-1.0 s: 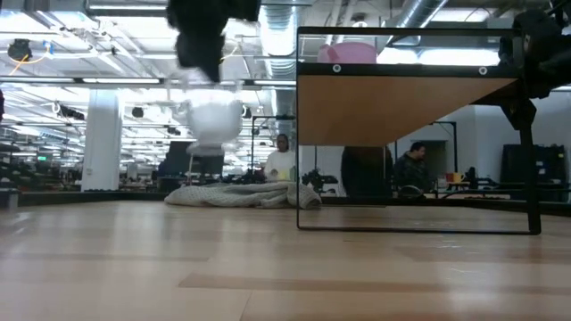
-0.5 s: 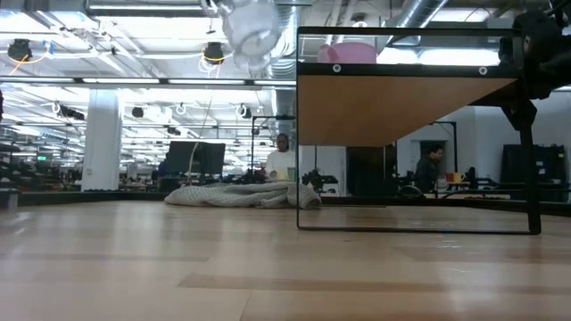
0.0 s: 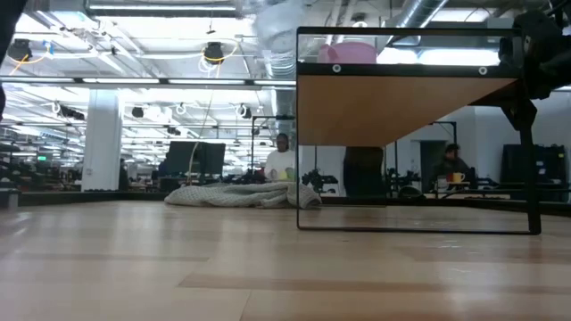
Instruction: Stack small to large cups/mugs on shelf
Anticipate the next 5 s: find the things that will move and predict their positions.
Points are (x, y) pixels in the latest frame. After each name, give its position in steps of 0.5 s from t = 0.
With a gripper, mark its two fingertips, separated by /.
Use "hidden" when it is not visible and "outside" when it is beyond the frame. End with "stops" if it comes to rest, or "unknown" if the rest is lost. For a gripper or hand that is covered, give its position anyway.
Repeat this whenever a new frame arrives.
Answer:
large clear plastic mug: (284, 18) (334, 9) (348, 37) (355, 38) (363, 38) (370, 38) stops
robot's left gripper: outside outside outside (355, 11)/(355, 11) (366, 4)/(366, 2) outside outside outside outside (202, 61)/(203, 53) (192, 93)/(192, 86)
robot's right gripper: (458, 102)/(458, 104) (458, 103)/(458, 104) (458, 102)/(458, 103) (458, 102)/(458, 103) (459, 102)/(459, 103) (459, 101)/(459, 103) (459, 101)/(459, 102) (458, 97)/(458, 99) (453, 89)/(453, 91) (449, 117)/(449, 118) (443, 117)/(443, 119)

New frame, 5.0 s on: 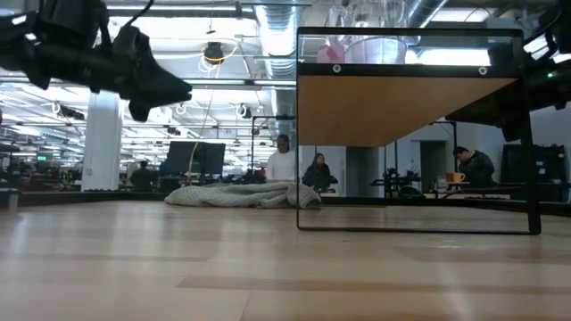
robot's left gripper: (192, 93)/(192, 86) (182, 115)/(182, 109) (177, 135)/(177, 129) (155, 175)/(157, 170) (150, 182)/(152, 176) stops

